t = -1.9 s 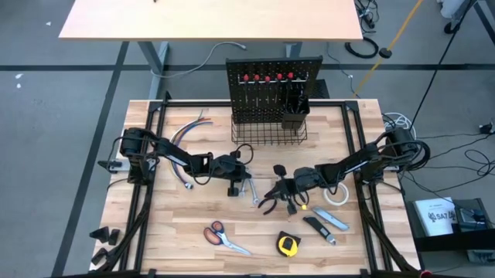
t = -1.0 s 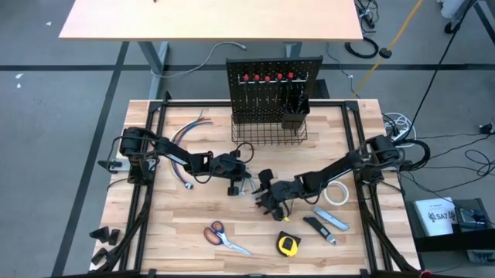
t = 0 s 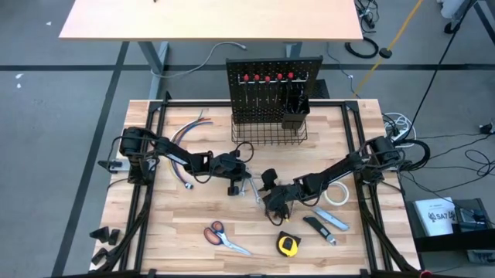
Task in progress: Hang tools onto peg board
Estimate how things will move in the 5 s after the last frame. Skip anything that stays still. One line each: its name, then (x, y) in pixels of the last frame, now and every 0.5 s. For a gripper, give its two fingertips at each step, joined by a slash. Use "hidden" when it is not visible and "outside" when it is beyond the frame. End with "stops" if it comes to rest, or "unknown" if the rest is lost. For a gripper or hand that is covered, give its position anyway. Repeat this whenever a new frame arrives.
large silver wrench: (254, 188) (254, 188) (256, 187) (257, 186) (257, 181) (269, 160) (289, 132) (301, 114) hidden hidden hidden
robot's left gripper: (248, 177)/(248, 177) (248, 177)/(248, 177) (248, 178)/(248, 178) (247, 179)/(247, 179) (250, 171)/(250, 177) (248, 168)/(248, 175) (250, 166)/(250, 173) (249, 169)/(249, 176) stops
robot's right gripper: (262, 201)/(258, 193) (258, 203)/(255, 195) (257, 194)/(255, 188) (255, 188)/(255, 187) (258, 185)/(258, 184) (269, 174)/(269, 174) (289, 138)/(289, 138) (307, 99)/(307, 99) (300, 102)/(300, 102) (298, 103)/(298, 103) (296, 104)/(299, 102)

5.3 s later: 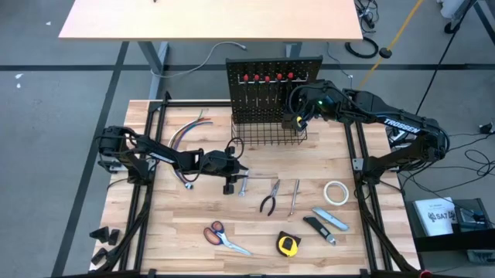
robot's right gripper: (295, 105)/(299, 101) (287, 133)/(289, 128) (273, 171)/(274, 165) (263, 180)/(264, 175) (257, 184)/(257, 178) (257, 184)/(257, 178) (257, 184)/(257, 178) (257, 184)/(257, 178) (259, 194)/(257, 188) (248, 198)/(247, 188) (243, 197)/(240, 188)

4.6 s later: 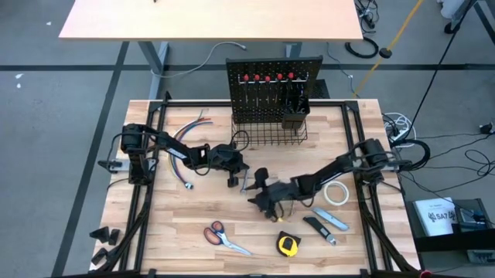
robot's left gripper: (247, 169)/(247, 169) (246, 170)/(246, 170) (246, 170)/(246, 170) (246, 170)/(246, 171) (246, 172)/(246, 172) (248, 174)/(248, 174) (247, 177)/(246, 179) (245, 177)/(244, 180) (245, 179)/(244, 182) (245, 182)/(244, 185) (247, 187)/(246, 189)
robot's right gripper: (247, 199)/(245, 189) (243, 197)/(241, 187) (245, 192)/(243, 182) (246, 188)/(244, 179) (243, 189)/(241, 184) (242, 187)/(242, 185) (246, 188)/(246, 188) (257, 183)/(257, 183) (262, 179)/(262, 179) stops

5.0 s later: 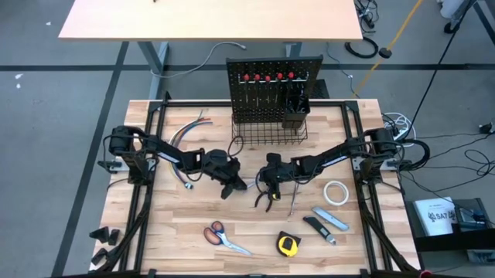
small silver wrench: (248, 187) (248, 186) (249, 185) (249, 184) (249, 183) (250, 183) (253, 184) (256, 185) stops
robot's right gripper: (261, 180)/(261, 180) (261, 180)/(261, 180) (261, 180)/(261, 180) (261, 180)/(261, 180) (260, 180)/(260, 180) (258, 181)/(258, 181) (254, 180)/(254, 178) (257, 185)/(259, 178) (256, 191)/(257, 184) (256, 188)/(256, 187) (258, 187)/(258, 187)

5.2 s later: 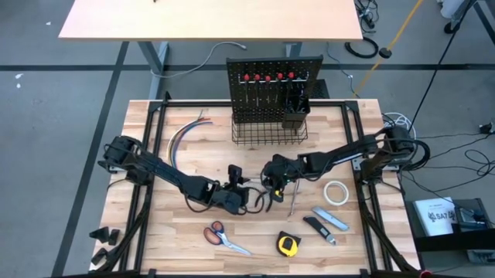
small silver wrench: (258, 181) (267, 171) (260, 172) (254, 174) (250, 175) (247, 176) (249, 176) (256, 177) stops
robot's left gripper: (250, 179)/(249, 187) (232, 165)/(233, 175) (244, 177)/(241, 188) (248, 174)/(248, 185) (249, 170)/(249, 181) (249, 172)/(249, 180) (252, 173)/(252, 173) (265, 176)/(265, 177) (263, 178)/(263, 179) (263, 177)/(263, 181) (254, 170)/(254, 180)
robot's right gripper: (262, 183)/(262, 183) (272, 172)/(272, 172) (261, 173)/(261, 172) (255, 175)/(255, 175) (247, 179)/(247, 179) (246, 177)/(246, 177) (246, 177)/(246, 176) (248, 179)/(248, 172) (249, 180)/(249, 175) (250, 178)/(250, 178) (254, 170)/(254, 170)

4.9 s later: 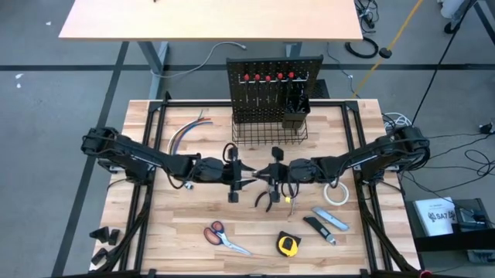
small silver wrench: (253, 178) (271, 152) (289, 125) hidden hidden hidden hidden (295, 110) stops
robot's left gripper: (257, 171)/(257, 181) (238, 164)/(238, 174) (225, 143)/(227, 153) (225, 143)/(227, 153) (225, 144)/(227, 153) (225, 144)/(227, 154) (227, 169)/(224, 179) (226, 174)/(223, 184) stops
robot's right gripper: (252, 173)/(252, 173) (283, 131)/(283, 131) (298, 96)/(298, 96) (296, 94)/(296, 94) (295, 96)/(297, 95) (294, 98)/(302, 94) (283, 145)/(286, 138) (284, 186)/(286, 178) (290, 201)/(285, 194) (297, 199)/(291, 193) (300, 193)/(293, 187)

